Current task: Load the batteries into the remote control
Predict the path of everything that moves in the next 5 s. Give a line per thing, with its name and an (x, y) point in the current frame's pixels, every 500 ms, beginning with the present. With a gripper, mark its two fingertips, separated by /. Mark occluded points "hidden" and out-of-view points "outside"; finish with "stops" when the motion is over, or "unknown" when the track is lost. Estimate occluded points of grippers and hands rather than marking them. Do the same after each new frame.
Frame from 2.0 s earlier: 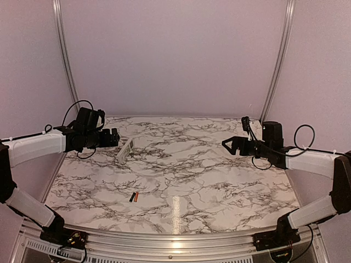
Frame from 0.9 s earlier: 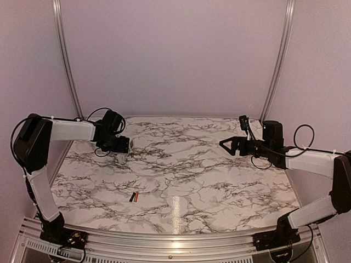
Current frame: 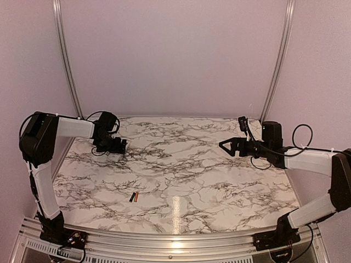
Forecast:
white remote control: (119, 150) (122, 150) (160, 160) (189, 151) (192, 152) (195, 151) (194, 152) (197, 154) stops
robot's left gripper: (107, 150)/(125, 151) (115, 153)/(125, 154) (152, 159)/(162, 164) (181, 152)/(191, 160) (187, 154)/(196, 164) (186, 151)/(196, 160) (179, 146)/(195, 162) (175, 148)/(188, 169) (178, 155)/(185, 170) (179, 155)/(181, 162) (181, 158)/(182, 161)
robot's right gripper: (220, 145)/(231, 144) (220, 144)/(230, 143) (216, 146)/(226, 147) (206, 147)/(212, 151) (203, 146)/(207, 150) (203, 143)/(204, 146) (203, 145)/(204, 146) (206, 148)/(207, 149) (207, 147)/(207, 149) (206, 147)/(206, 149) (208, 139)/(210, 152)

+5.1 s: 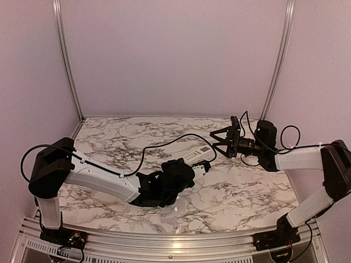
white remote control: (196, 156) (191, 137) (194, 135) (198, 138) (199, 141) (199, 144) (198, 153) stops
white battery cover: hidden hidden (182, 147) (186, 151) (188, 154) (188, 155) (187, 162) stops
robot's left gripper: (181, 159)/(182, 162) (176, 141)/(178, 143) (186, 149)/(187, 151) (190, 152)/(191, 153) (190, 154)/(191, 155) (175, 150)/(180, 149) (178, 162)/(185, 158) (184, 166)/(189, 162) (185, 165)/(189, 161) (186, 161)/(189, 158) (186, 162)/(189, 159)
robot's right gripper: (211, 134)/(213, 145) (219, 121)/(222, 124) (215, 130)/(212, 126) (204, 137)/(200, 134) (199, 135)/(199, 134) (199, 139)/(199, 140) (198, 146)/(198, 147) (197, 147)/(198, 148) (198, 148)/(198, 149) (199, 147)/(199, 148) (200, 147)/(201, 148)

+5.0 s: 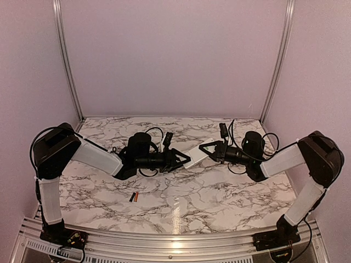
white remote control: (200, 153) (200, 155) (201, 156) (200, 155) (200, 154) (201, 154) (204, 153) (214, 151) (214, 153) stops
white battery cover: (188, 162) (189, 163) (189, 164) (189, 163) (188, 162) (189, 162) (188, 161) (177, 158) (166, 163) (176, 172) (169, 175)
robot's left gripper: (186, 162)/(189, 159) (184, 164)/(187, 161) (181, 165)/(186, 161) (184, 162)/(186, 160) (183, 161)/(185, 160) (184, 162)/(186, 160) (186, 161)/(186, 160) (171, 152)/(172, 152) (163, 163)/(164, 163) (173, 170)/(174, 170) (164, 173)/(165, 172)
robot's right gripper: (200, 147)/(201, 148) (201, 149)/(201, 150) (201, 149)/(202, 150) (201, 149)/(202, 150) (201, 148)/(201, 149) (201, 148)/(202, 149) (204, 147)/(205, 148) (215, 145)/(216, 146) (214, 148)/(215, 149) stops

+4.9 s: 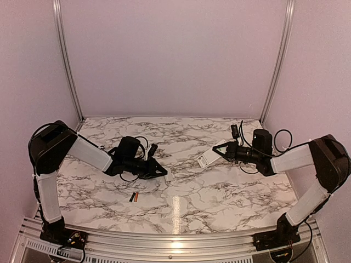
white remote control: (213, 154) (213, 157) (206, 165) (196, 176) (185, 180) (184, 180) (181, 172) (183, 168) (185, 170) (190, 171) (192, 172)
robot's left gripper: (165, 173)/(166, 173) (149, 170)/(158, 167) (128, 175)/(135, 174) (138, 183)/(149, 184) (171, 181)/(176, 182) (181, 182)/(182, 182) (177, 175)/(178, 175) (179, 171)/(179, 171) (173, 171)/(176, 170) (133, 180)/(139, 181) (126, 193)/(131, 194)
robot's right gripper: (214, 149)/(215, 149) (213, 152)/(214, 153) (206, 158)/(207, 159) (196, 170)/(197, 170) (182, 174)/(182, 175) (182, 174)/(181, 174) (183, 168)/(181, 169) (182, 164)/(181, 166) (183, 165)/(183, 165) (191, 167)/(191, 168) (191, 169)/(191, 169)

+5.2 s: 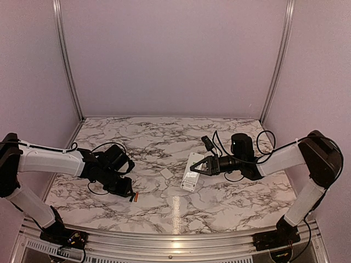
white remote control: (192, 172) (192, 173) (193, 173) (193, 176) (192, 184) (188, 193) (182, 198) (178, 200) hidden hidden hidden
black battery: (132, 197) (132, 197) (130, 197) hidden hidden (164, 190) hidden hidden hidden hidden hidden
robot's left gripper: (127, 193)/(132, 194) (128, 194)/(132, 196) (129, 196)/(132, 197) (124, 195)/(127, 196) (125, 192)/(126, 193) (156, 186)/(157, 188) (166, 209)/(166, 211) (167, 210)/(167, 213) stops
robot's right gripper: (191, 169)/(191, 169) (191, 170)/(192, 170) (191, 170)/(192, 171) (191, 172)/(192, 173) (191, 180)/(191, 182) (186, 190)/(186, 192) (177, 197)/(178, 198) (174, 196)/(175, 198) stops

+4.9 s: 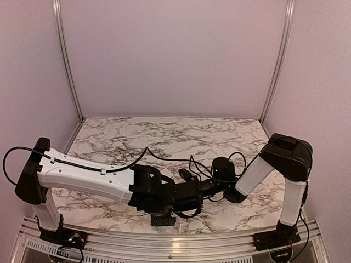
white remote control: hidden hidden hidden (175, 201) (175, 200) (175, 190) (175, 184) (176, 184) (176, 184) stops
black battery: hidden hidden hidden hidden (169, 209) (169, 200) (169, 194) (170, 193) (171, 194) (173, 195) (175, 196)
robot's left gripper: (168, 211)/(168, 213) (170, 211)/(170, 214) (170, 205)/(170, 214) (174, 198)/(176, 211) (150, 168)/(156, 176) (151, 171)/(156, 174) (159, 181)/(162, 183) (161, 186)/(164, 187) (164, 191)/(166, 192) (167, 192)/(168, 192) (169, 194)/(170, 194)
robot's right gripper: (172, 197)/(173, 199) (171, 196)/(172, 198) (171, 197)/(172, 199) (172, 197)/(172, 200) (173, 195)/(174, 198) (175, 179)/(175, 181) (175, 178)/(175, 180) (176, 178)/(176, 181) stops

